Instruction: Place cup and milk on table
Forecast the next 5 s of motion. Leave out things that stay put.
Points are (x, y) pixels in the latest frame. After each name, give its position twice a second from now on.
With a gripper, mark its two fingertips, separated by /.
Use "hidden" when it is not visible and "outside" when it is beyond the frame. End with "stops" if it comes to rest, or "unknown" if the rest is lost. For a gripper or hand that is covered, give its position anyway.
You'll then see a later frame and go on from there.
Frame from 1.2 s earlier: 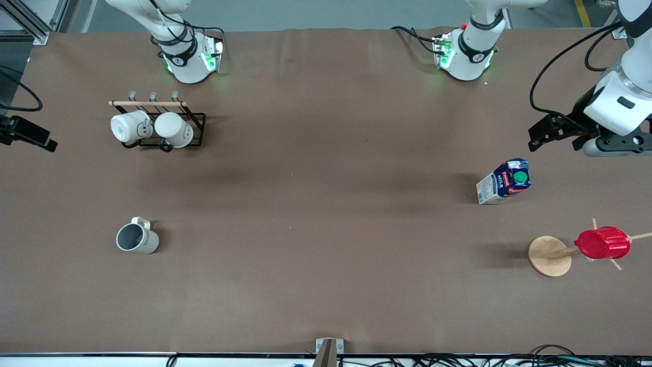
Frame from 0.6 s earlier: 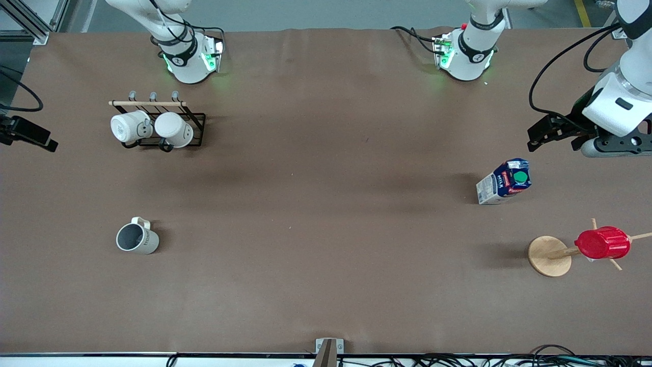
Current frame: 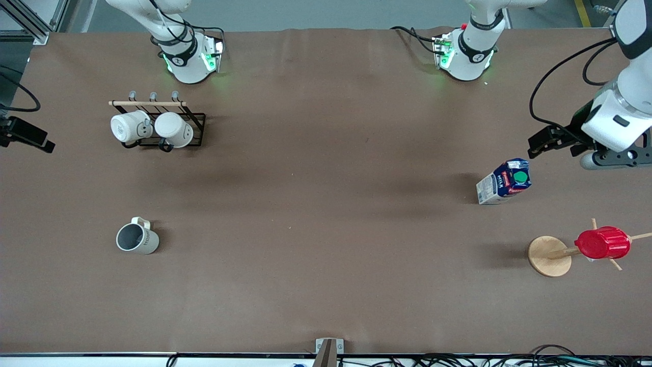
grey mug: (138, 236) (138, 236) (138, 236) (138, 236) (138, 236) (138, 235) (166, 229) (234, 218) (295, 206) (329, 201) (337, 197)
blue and white milk carton: (503, 181) (503, 181) (503, 181) (503, 181) (503, 181) (503, 181) (504, 183) (508, 191) (493, 207) (453, 225) (396, 213)
robot's left gripper: (531, 155)/(570, 153) (526, 177)/(561, 174) (521, 182)/(552, 178) (514, 184)/(543, 180) (507, 188)/(535, 184) (507, 188)/(525, 186) (509, 187)/(523, 187) (516, 195)/(532, 194) (512, 212)/(530, 213) (455, 225)/(471, 228) (393, 212)/(409, 213)
robot's right gripper: (10, 143)/(51, 149) (38, 207)/(75, 206) (82, 243)/(114, 238) (101, 241)/(130, 236) (113, 239)/(135, 235) (125, 238)/(126, 238) (133, 230)/(135, 230) (221, 216)/(222, 216) (293, 201)/(294, 202) (318, 197)/(319, 198) (326, 192)/(327, 193)

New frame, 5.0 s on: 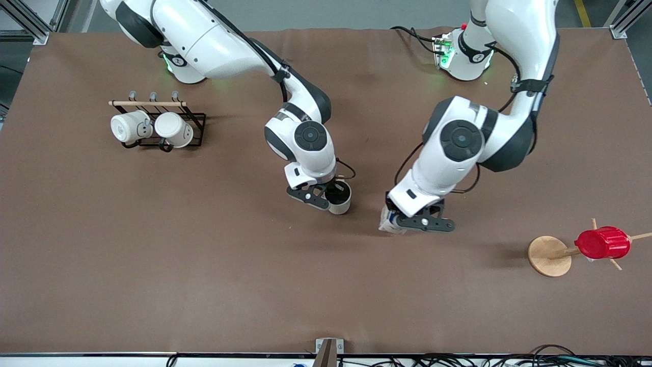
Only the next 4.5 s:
blue and white milk carton: (397, 214) (377, 203) (369, 199) stops
robot's left gripper: (396, 212)/(411, 214) (376, 203)/(391, 204) (366, 200)/(380, 198) (362, 200)/(380, 198) (359, 200)/(391, 197) (406, 198)/(441, 195) (473, 189)/(509, 186) (515, 174)/(556, 175) (542, 156)/(586, 157) (546, 149)/(588, 150)
robot's right gripper: (326, 192)/(327, 193) (316, 191)/(335, 198) (238, 195)/(268, 207) (99, 192)/(137, 204) outside/(43, 165) (0, 147)/(47, 151) (9, 147)/(53, 151) (5, 145)/(49, 150) (11, 145)/(55, 149) (12, 145)/(55, 149)

